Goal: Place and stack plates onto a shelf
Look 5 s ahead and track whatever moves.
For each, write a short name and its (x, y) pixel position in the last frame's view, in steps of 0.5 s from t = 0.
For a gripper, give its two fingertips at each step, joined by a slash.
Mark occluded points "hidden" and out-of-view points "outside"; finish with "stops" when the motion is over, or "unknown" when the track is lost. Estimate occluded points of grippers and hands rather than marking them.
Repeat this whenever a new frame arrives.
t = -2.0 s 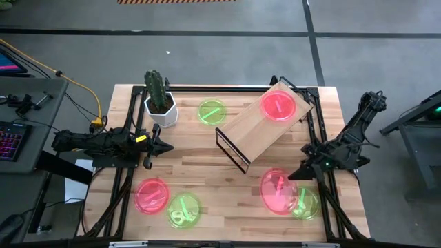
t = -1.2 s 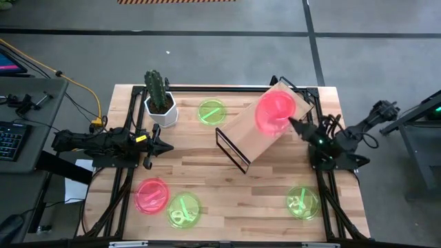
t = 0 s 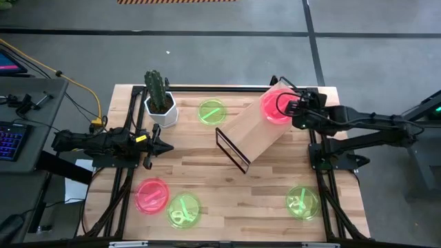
robot's right gripper: (298, 101)/(298, 101) (294, 104)/(294, 104) (293, 105)/(296, 107) (270, 113)/(273, 113) (254, 115)/(254, 115) (258, 116)/(258, 116) (260, 114)/(260, 114) (255, 116)/(255, 116) (261, 116)/(261, 116) (265, 110)/(265, 110) (267, 120)/(267, 120)

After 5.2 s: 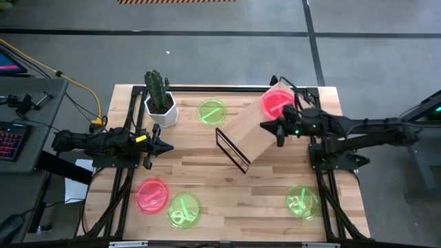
pink translucent plate: (152, 196) (152, 196) (152, 196) (152, 196) (152, 196) (152, 196) (152, 196) (151, 198) (152, 206) (172, 189) (207, 157)
green translucent plate: (184, 210) (184, 210) (184, 210) (184, 210) (184, 210) (184, 210) (184, 210) (185, 210) (190, 211) (195, 211) (195, 211)
robot's left gripper: (174, 148)/(174, 149) (174, 148)/(174, 149) (173, 147)/(173, 147) (162, 130)/(162, 130) (174, 152)/(174, 152) (168, 178)/(165, 183) (168, 180)/(163, 188) (164, 182)/(161, 188) (158, 189)/(158, 189) (161, 177)/(161, 177) (212, 119)/(212, 119)
robot's right gripper: (260, 125)/(260, 125) (259, 131)/(259, 131) (261, 132)/(261, 132) (261, 132)/(261, 132) (260, 134)/(260, 134) (260, 135)/(260, 135) (260, 136)/(260, 136) (260, 136)/(260, 136) (260, 137)/(260, 137) (260, 137)/(260, 137) (268, 120)/(268, 120)

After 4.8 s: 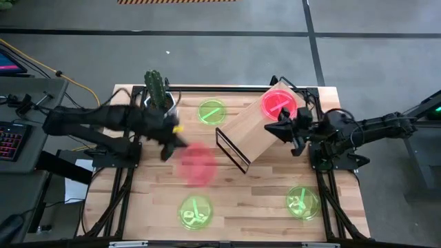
pink translucent plate: (196, 165) (224, 144) (252, 124) (279, 104) stops
robot's left gripper: (188, 145)/(188, 145) (237, 94)/(237, 94) (263, 84)/(263, 84) (268, 95)/(268, 95) (266, 93)/(268, 95) (261, 88)/(266, 92) (248, 99)/(249, 105) (203, 112)/(202, 120) (197, 113)/(197, 121) stops
robot's right gripper: (265, 128)/(265, 128) (274, 113)/(274, 113) (277, 111)/(277, 111) (277, 111)/(277, 111) (276, 111)/(276, 111) (276, 112)/(276, 112) (272, 111)/(272, 111) (266, 115)/(266, 113) (276, 156)/(276, 153) (304, 190)/(307, 186) (305, 186)/(308, 183)

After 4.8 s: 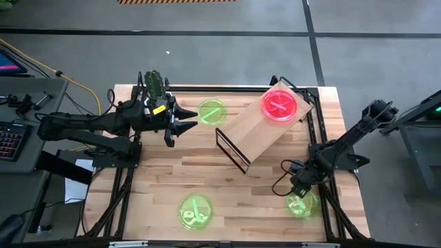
green translucent plate: (302, 203) (301, 205) (287, 209) (269, 220) (239, 144) (246, 130) (248, 135) stops
robot's left gripper: (198, 114)/(198, 122) (198, 115)/(198, 122) (198, 113)/(198, 121) (198, 113)/(198, 121) (197, 110)/(196, 118) (196, 110)/(196, 118) (196, 108)/(196, 116) (197, 111)/(197, 119) (197, 112)/(197, 119) (192, 158)/(190, 165) (193, 185)/(192, 193)
robot's right gripper: (303, 188)/(307, 184) (301, 190)/(304, 187) (295, 196)/(295, 196) (280, 205)/(280, 205) (257, 138)/(257, 138) (263, 128)/(263, 128) (267, 126)/(267, 126) (262, 108)/(266, 106) (255, 123)/(255, 115) stops

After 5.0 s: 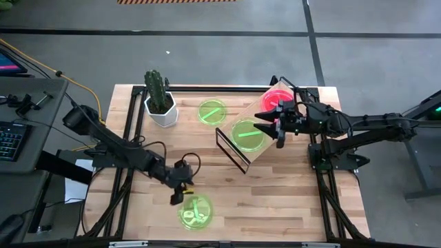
green translucent plate: (195, 211) (195, 211) (194, 206) (193, 200) (209, 159) (225, 118) (241, 122) (248, 128) (250, 132) (249, 134) (249, 135)
robot's left gripper: (193, 185)/(192, 193) (190, 190)/(190, 197) (192, 196)/(192, 199) (190, 182)/(190, 182) (188, 125)/(188, 125) (208, 100)/(208, 100) (228, 109)/(228, 109) (235, 114)/(235, 114) (237, 118)/(237, 118) (235, 118)/(237, 121) (232, 114)/(235, 119)
robot's right gripper: (254, 124)/(255, 117) (254, 125)/(255, 118) (254, 124)/(256, 117) (254, 120)/(256, 113) (254, 119)/(256, 112) (255, 116)/(256, 109) (255, 114)/(257, 107) stops

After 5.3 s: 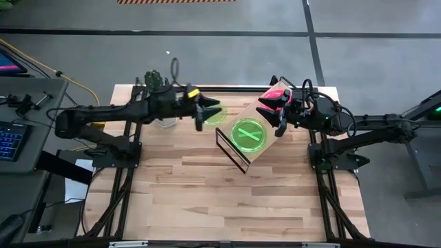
robot's left gripper: (220, 102)/(222, 109) (212, 111)/(212, 118) (212, 110)/(213, 116) (212, 110)/(213, 116) (208, 97)/(212, 99) (203, 113)/(207, 115) (193, 121)/(198, 119) (196, 115)/(200, 113) (195, 118)/(199, 116) (196, 117)/(199, 116) (199, 110)/(199, 110)

